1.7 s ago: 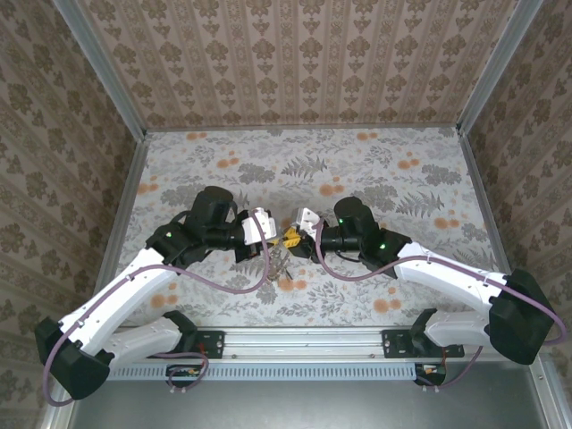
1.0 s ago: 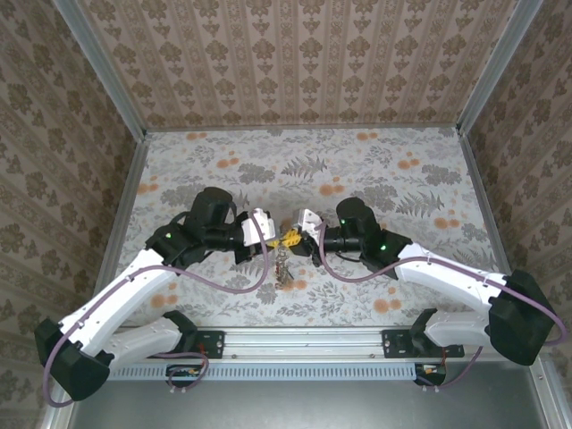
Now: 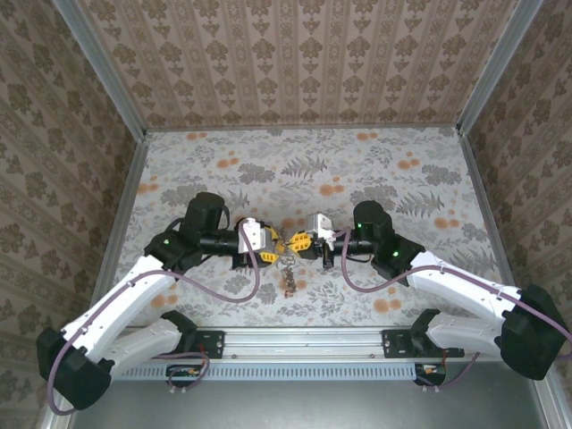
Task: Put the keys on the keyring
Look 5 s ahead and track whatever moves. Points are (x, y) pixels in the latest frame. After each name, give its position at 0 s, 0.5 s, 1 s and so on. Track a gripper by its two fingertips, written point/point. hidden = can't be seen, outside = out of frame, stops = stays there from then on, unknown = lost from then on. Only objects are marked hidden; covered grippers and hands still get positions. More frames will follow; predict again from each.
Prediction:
large metal keyring with tagged keys: (287, 256) (292, 256) (298, 255) (299, 255) (283, 257) (279, 256) (278, 255) (278, 254) (280, 255) (283, 261) (284, 263)
robot's left gripper: (278, 240)/(278, 256) (281, 244)/(281, 251) (280, 252)/(280, 252) (284, 252)/(284, 253) (271, 242)/(273, 253) (273, 242)/(274, 253) (269, 232)/(271, 246) (275, 239)/(275, 246) (275, 246)/(275, 246) stops

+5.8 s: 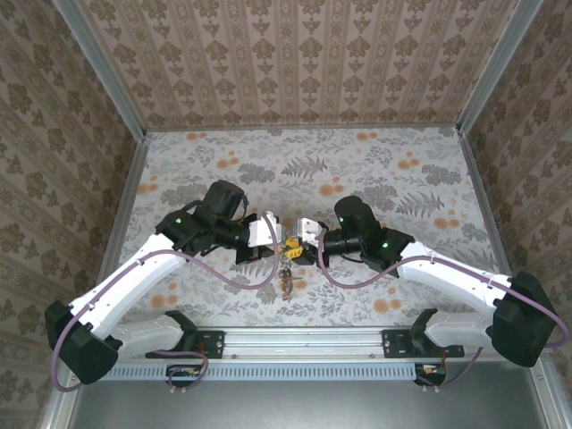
large metal keyring with tagged keys: (285, 265) (282, 260) (282, 259) (285, 260) (282, 260) (280, 259) (281, 263) (281, 260) (278, 259) stops
robot's left gripper: (281, 248)/(281, 249) (281, 242)/(281, 250) (282, 243)/(282, 246) (280, 241)/(281, 248) (282, 242)/(282, 244) (276, 244)/(276, 244) (277, 247)/(277, 247) (278, 244)/(278, 250) (266, 239)/(268, 252) (267, 241)/(269, 253) (274, 238)/(276, 251)
robot's right gripper: (285, 254)/(285, 247) (285, 250)/(285, 249) (284, 244)/(284, 243) (285, 242)/(285, 241) (285, 242)/(285, 241) (288, 246)/(289, 239) (284, 249)/(285, 241) (282, 245)/(282, 244) (279, 238)/(279, 238) stops

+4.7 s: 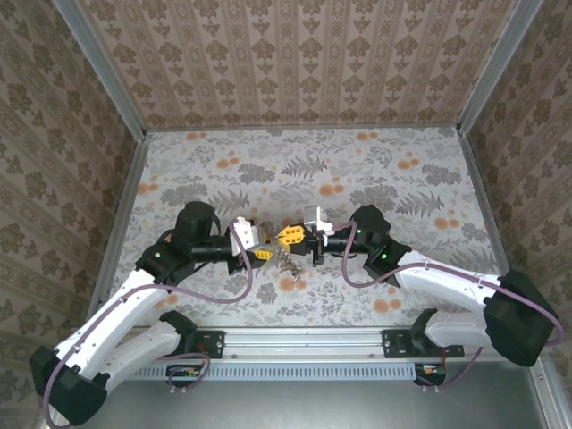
large metal keyring with tagged keys: (278, 249) (280, 260) (276, 255) (271, 250) (273, 258) (275, 254) (275, 213) (275, 189) (292, 209) (307, 245) (331, 259)
robot's left gripper: (270, 242)/(272, 254) (275, 242)/(277, 250) (274, 244)/(274, 244) (269, 238)/(269, 239) (264, 239)/(265, 240) (264, 237)/(264, 238) (267, 189)/(266, 189) (258, 136)/(257, 136) (283, 176)/(283, 176) (294, 226)/(294, 226) (332, 251)/(332, 252)
robot's right gripper: (278, 239)/(278, 238) (278, 240)/(278, 240) (272, 239)/(272, 238) (275, 232)/(275, 232) (275, 243)/(275, 243) (277, 248)/(281, 237) (306, 243)/(326, 210) (315, 238)/(337, 206) (325, 235)/(349, 204) (350, 217)/(381, 194) (364, 204)/(398, 189)

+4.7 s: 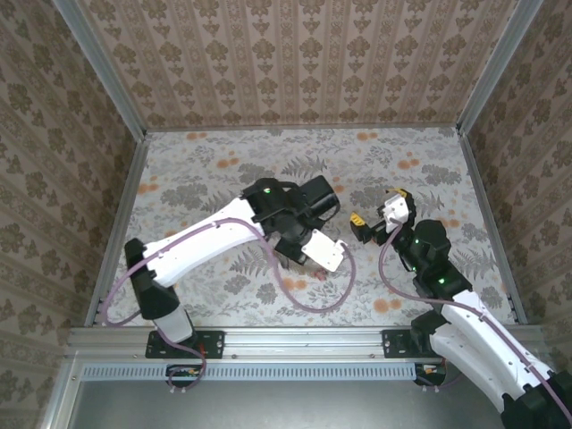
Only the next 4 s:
large metal keyring with tagged keys: (310, 256) (345, 261) (324, 236) (305, 223) (293, 226) (288, 228) stops
robot's left gripper: (311, 250)/(311, 251) (325, 249)/(325, 249) (304, 229)/(304, 230) (281, 214)/(281, 215) (261, 238)/(261, 238) (237, 225)/(249, 248) (200, 195)/(228, 208) (184, 203)/(215, 208) (177, 203)/(207, 205)
robot's right gripper: (355, 212)/(386, 192) (368, 202)/(402, 188) (368, 202)/(402, 188) (367, 204)/(401, 188) (365, 210)/(397, 195) (380, 201)/(415, 194) (393, 201)/(431, 199) (379, 216)/(412, 213) (384, 193)/(415, 193)

